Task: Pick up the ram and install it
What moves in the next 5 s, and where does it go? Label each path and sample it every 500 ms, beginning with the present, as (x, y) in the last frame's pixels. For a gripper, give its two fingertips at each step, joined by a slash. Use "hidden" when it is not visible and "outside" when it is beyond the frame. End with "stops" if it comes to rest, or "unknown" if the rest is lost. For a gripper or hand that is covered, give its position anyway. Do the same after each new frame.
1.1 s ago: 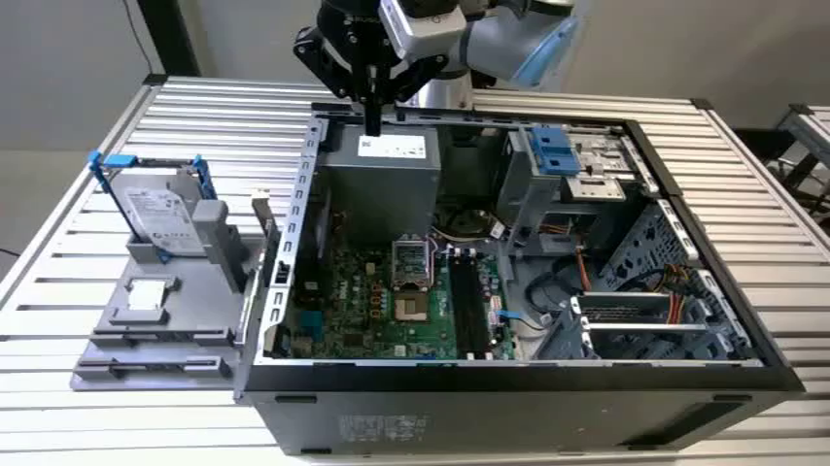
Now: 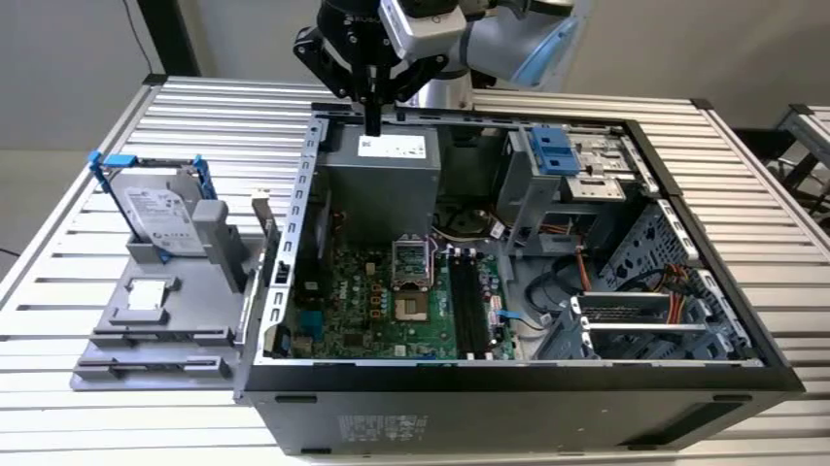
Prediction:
gripper: (375, 130)/(375, 130) (375, 130)/(375, 130) (372, 130)/(372, 130) (368, 130)/(368, 130) (364, 130)/(364, 130) (360, 129)/(360, 129) (357, 129)/(357, 129) (354, 129)/(354, 129) (350, 129)/(350, 129) (345, 129)/(345, 129) (334, 128)/(334, 128)

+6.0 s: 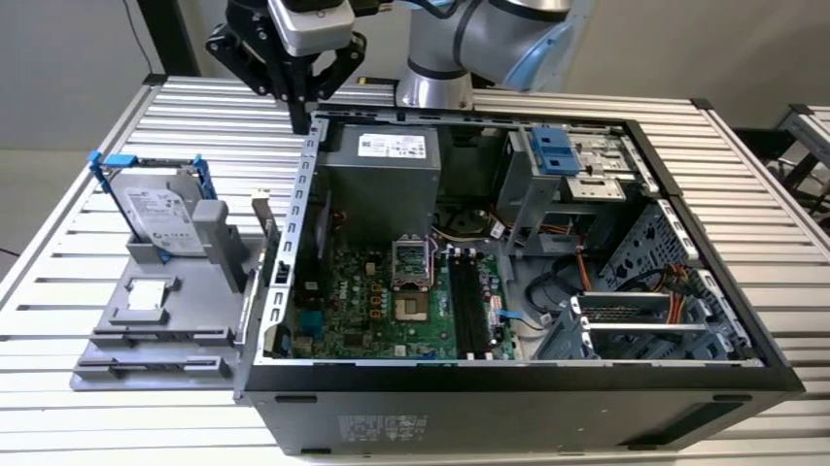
gripper: (304, 127)/(304, 127) (292, 127)/(292, 127) (281, 126)/(281, 126) (269, 126)/(269, 126) (256, 126)/(256, 126) (241, 125)/(241, 125) (225, 124)/(225, 124) (209, 124)/(209, 124) (192, 123)/(192, 123) (176, 122)/(176, 122) (162, 122)/(162, 122)

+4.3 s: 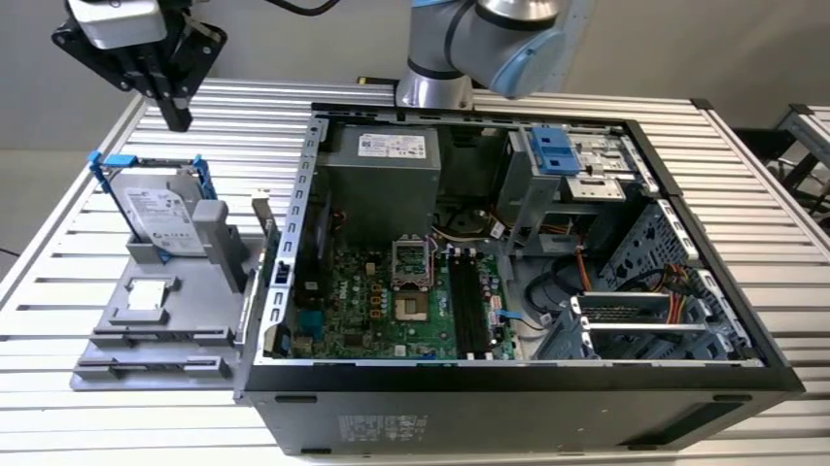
gripper: (182, 123)/(182, 123) (168, 122)/(168, 122) (153, 122)/(153, 122) (144, 121)/(144, 121) (142, 122)/(142, 122) (136, 131)/(136, 131) (126, 145)/(126, 145) (116, 160)/(116, 160) (106, 174)/(106, 174) (96, 189)/(96, 189) (86, 204)/(86, 204)

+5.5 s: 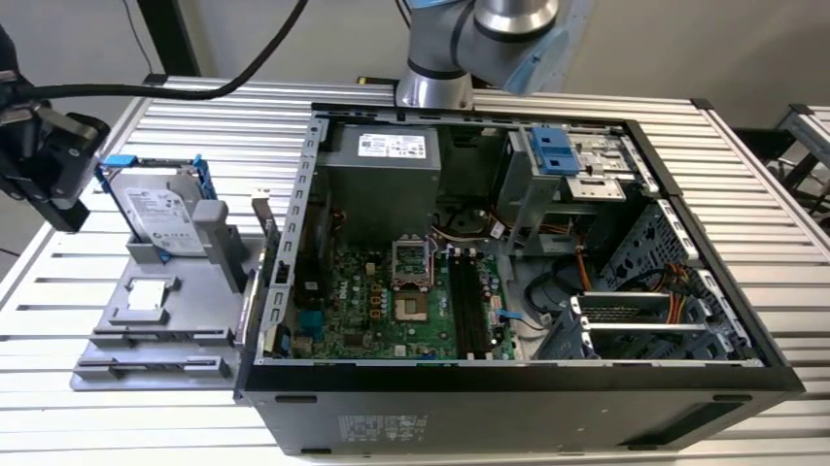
gripper: (75, 220)/(75, 220) (65, 234)/(65, 234) (61, 234)/(61, 234) stops

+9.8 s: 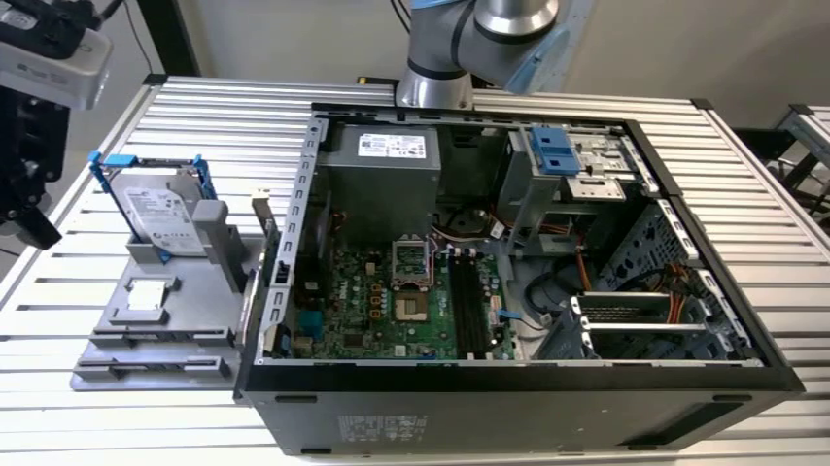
gripper: (44, 236)/(44, 236) (43, 237)/(43, 237) (42, 237)/(42, 237) (41, 238)/(41, 238) (44, 239)/(44, 239) (44, 239)/(44, 239) (44, 240)/(44, 240) (44, 240)/(44, 240) (43, 240)/(43, 240) (56, 186)/(6, 279) (56, 186)/(6, 279)

